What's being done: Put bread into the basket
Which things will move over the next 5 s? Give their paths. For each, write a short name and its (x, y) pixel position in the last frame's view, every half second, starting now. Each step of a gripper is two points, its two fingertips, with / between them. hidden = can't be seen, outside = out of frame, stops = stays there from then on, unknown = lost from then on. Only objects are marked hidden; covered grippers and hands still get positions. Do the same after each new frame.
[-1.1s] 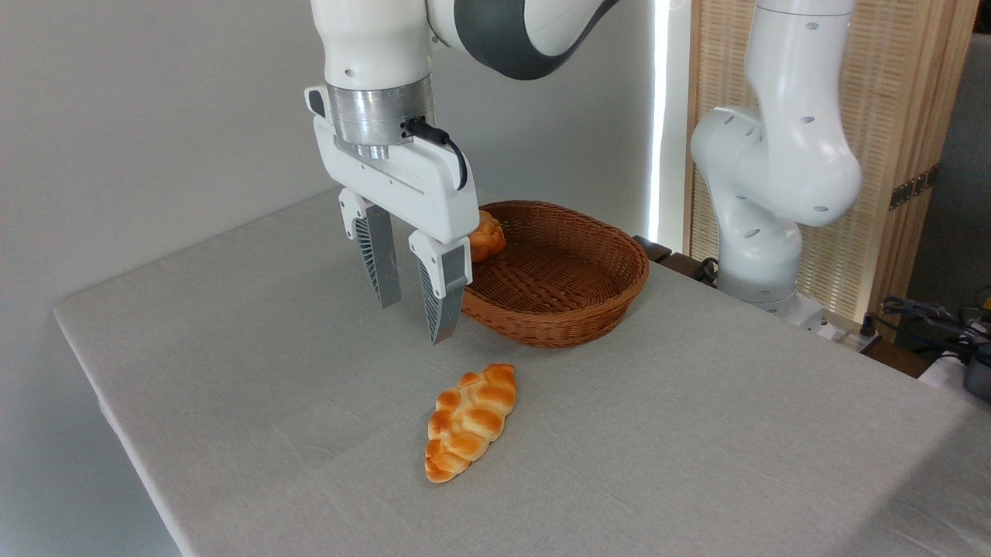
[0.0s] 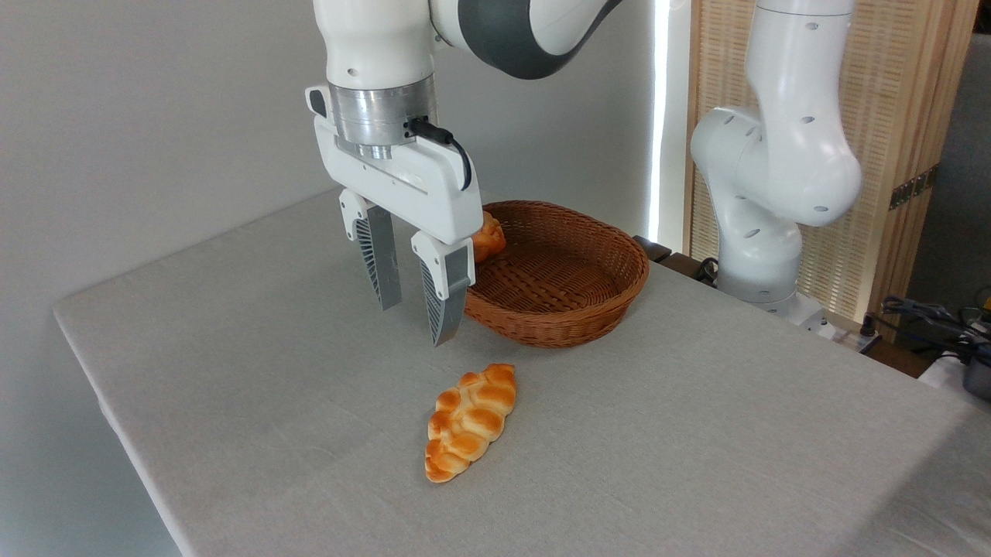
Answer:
braided bread loaf: (469, 421) (469, 421) (469, 421) (469, 421) (469, 421) (469, 421) (469, 422) (465, 394) (459, 346) (453, 298) (478, 244)
robot gripper: (389, 308)/(440, 344) (387, 309)/(440, 345) (387, 308)/(440, 344) (413, 346)/(467, 382) (440, 384)/(494, 421) (440, 394)/(491, 430) (441, 404)/(489, 439) (439, 380)/(481, 412) (435, 333)/(470, 360) (431, 285)/(460, 308) (460, 237)/(482, 253)

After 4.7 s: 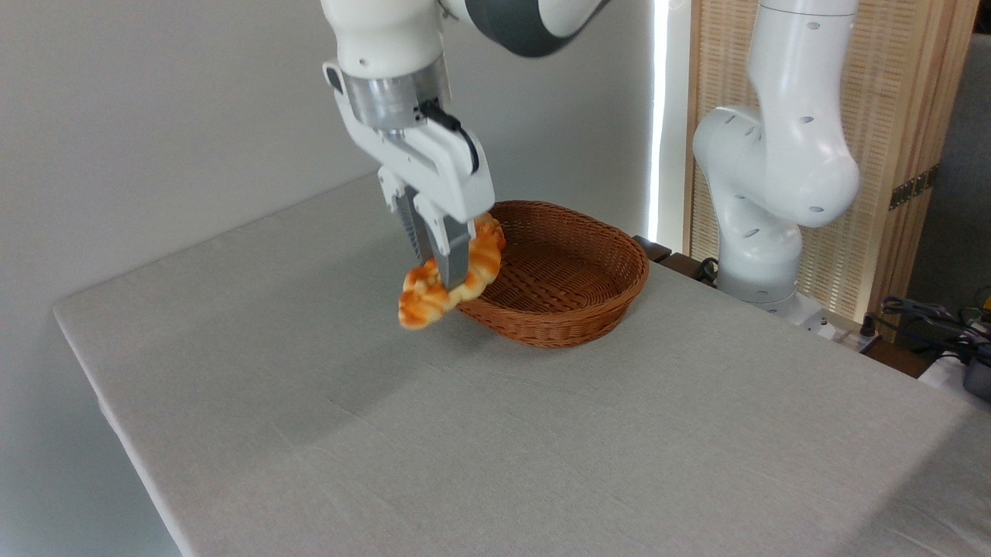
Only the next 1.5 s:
braided bread loaf: (451, 278) (495, 221) (517, 246) (520, 277)
robot gripper: (429, 266)/(455, 288) (482, 218)/(500, 229) (502, 215)/(526, 226) (491, 218)/(517, 232)

